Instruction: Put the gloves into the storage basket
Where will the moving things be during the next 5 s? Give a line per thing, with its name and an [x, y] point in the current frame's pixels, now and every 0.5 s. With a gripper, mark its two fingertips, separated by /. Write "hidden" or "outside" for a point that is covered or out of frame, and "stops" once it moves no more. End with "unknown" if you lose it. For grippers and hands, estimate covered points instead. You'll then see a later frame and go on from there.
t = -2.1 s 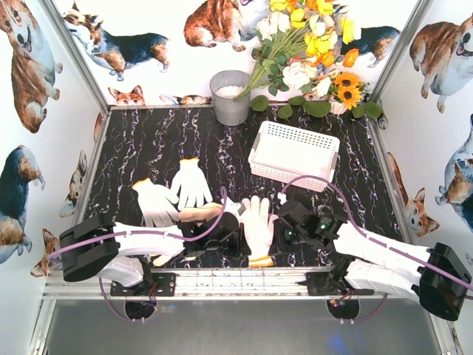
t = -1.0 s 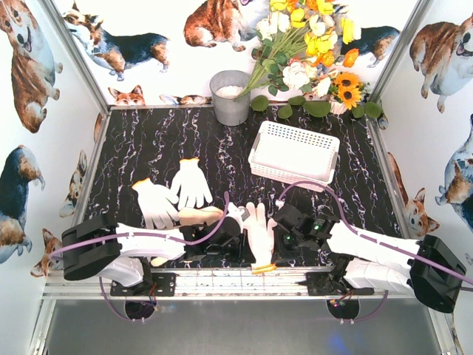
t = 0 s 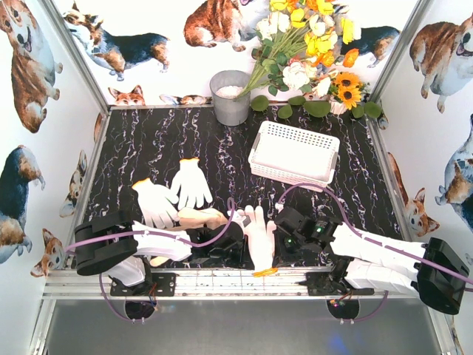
pair of white gloves with orange cuffs: [259, 240] [259, 240] [257, 240] [257, 240] [259, 240] [265, 237] [270, 234] [270, 234] [270, 234] [268, 234] [264, 230]
robot's left gripper: [254, 268]/[254, 268] [246, 264]/[253, 265] [228, 234]/[245, 235] [230, 237]/[245, 236] [240, 238]/[248, 237] [251, 233]/[256, 233] [245, 241]/[258, 240] [257, 253]/[265, 252] [258, 253]/[263, 252] [248, 241]/[258, 244] [255, 241]/[266, 260]
robot's right gripper: [274, 266]/[274, 266] [275, 267]/[278, 266] [267, 243]/[282, 243] [270, 237]/[283, 238] [274, 239]/[281, 240] [286, 235]/[288, 236] [282, 241]/[293, 243] [280, 256]/[290, 259] [280, 258]/[286, 260] [281, 258]/[281, 258] [277, 253]/[277, 253]

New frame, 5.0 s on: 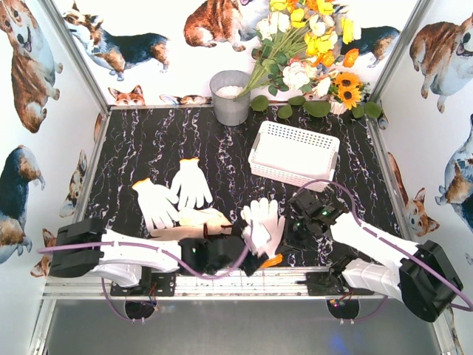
pair of white gloves with orange cuffs: [264, 231] [261, 226] [261, 223] [259, 223] [259, 221] [260, 222] [261, 222] [263, 224] [267, 224] [271, 216] [275, 205]
robot's left gripper: [254, 240]/[266, 258] [258, 246]/[268, 269] [263, 245]/[268, 258] [263, 243]/[263, 244] [262, 243]/[263, 243] [264, 242]/[264, 243] [268, 243]/[268, 243] [254, 226]/[271, 242] [216, 200]/[237, 210] [185, 188]/[209, 193] [173, 184]/[197, 190]
robot's right gripper: [277, 253]/[277, 253] [272, 249]/[272, 249] [268, 244]/[268, 244] [265, 234]/[277, 243] [266, 226]/[278, 243] [261, 225]/[271, 239] [262, 235]/[266, 240] [264, 235]/[265, 236] [269, 233]/[270, 233] [272, 224]/[273, 224] [278, 210]/[279, 210]

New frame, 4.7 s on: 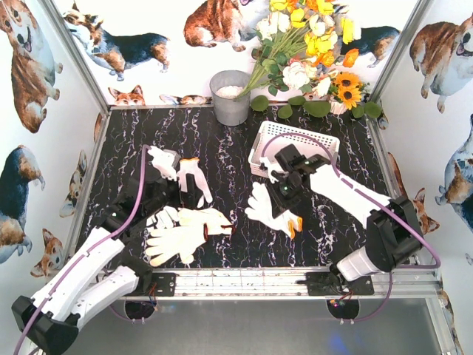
pair of white gloves with orange cuffs: [273, 212] [276, 198] [278, 184] [280, 171] [282, 164] [283, 159] [287, 155] [284, 151] [285, 153] stops
robot's right gripper: [274, 216]/[275, 215] [280, 204]/[281, 203] [283, 189]/[284, 188] [287, 176]/[288, 175] [287, 170]/[288, 169] [285, 163]/[286, 163] [289, 153]/[290, 153] [283, 150]/[284, 150] [285, 162]/[286, 161] [294, 165]/[295, 165] [292, 163]/[293, 162]

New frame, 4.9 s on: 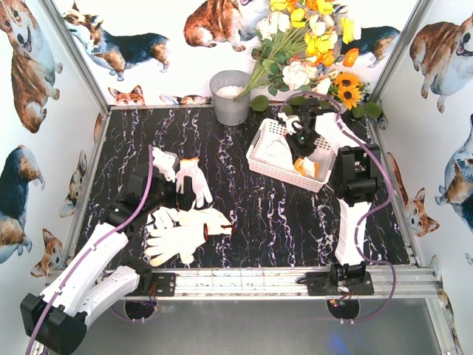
robot's left gripper: [172, 189]/[195, 195] [172, 189]/[196, 195] [172, 189]/[196, 195] [172, 189]/[196, 195] [172, 189]/[196, 195] [169, 188]/[193, 193] [163, 190]/[188, 190] [151, 190]/[177, 185] [148, 193]/[174, 187] stops
robot's right gripper: [294, 163]/[295, 163] [291, 162]/[292, 162] [289, 163]/[297, 159] [296, 162]/[307, 156] [300, 162]/[305, 159] [298, 156]/[314, 150] [286, 153]/[301, 149] [289, 157]/[296, 155] [298, 154]/[305, 153] [299, 157]/[302, 156] [300, 157]/[300, 157]

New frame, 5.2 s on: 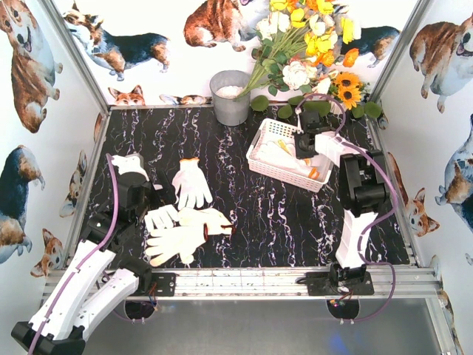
white glove with blue dotted palm: [157, 203] [157, 203] [157, 203] [157, 203] [157, 203] [157, 203] [158, 203] [162, 195] [172, 165] [209, 170] [235, 194]
robot's left gripper: [148, 194]/[174, 187] [147, 194]/[172, 188] [145, 197]/[171, 190] [145, 193]/[172, 187] [146, 193]/[172, 185] [131, 200]/[147, 187] [142, 194]/[149, 187] [149, 184]/[149, 184] [163, 148]/[163, 148] [210, 154]/[210, 154] [246, 183]/[246, 183]
robot's right gripper: [300, 157]/[300, 157] [304, 155]/[304, 155] [308, 157]/[308, 157] [310, 140]/[321, 140] [305, 142]/[319, 143] [283, 179]/[296, 178] [284, 185]/[296, 185] [284, 191]/[296, 191] [274, 198]/[284, 197] [265, 195]/[276, 194] [254, 191]/[268, 187]

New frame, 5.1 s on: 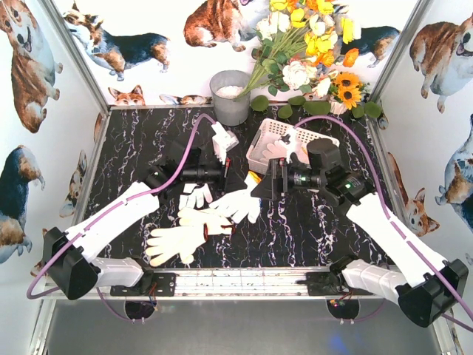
white glove with blue dotted palm: [239, 199] [251, 200] [264, 201] [265, 216] [257, 230] [256, 229] [258, 227] [259, 224] stops
robot's left gripper: [247, 186]/[247, 186] [246, 190]/[247, 192] [211, 177]/[230, 190] [200, 188]/[222, 193] [210, 211]/[229, 213] [239, 235]/[249, 236] [245, 240]/[251, 241] [254, 240]/[259, 240] [247, 227]/[264, 229] [184, 190]/[207, 185] [167, 177]/[182, 173]
robot's right gripper: [251, 193]/[264, 189] [252, 189]/[252, 189] [271, 178]/[272, 178] [255, 222]/[255, 222] [248, 229]/[261, 223] [271, 238]/[280, 239] [270, 238]/[276, 239] [273, 226]/[278, 227] [268, 224]/[277, 226] stops

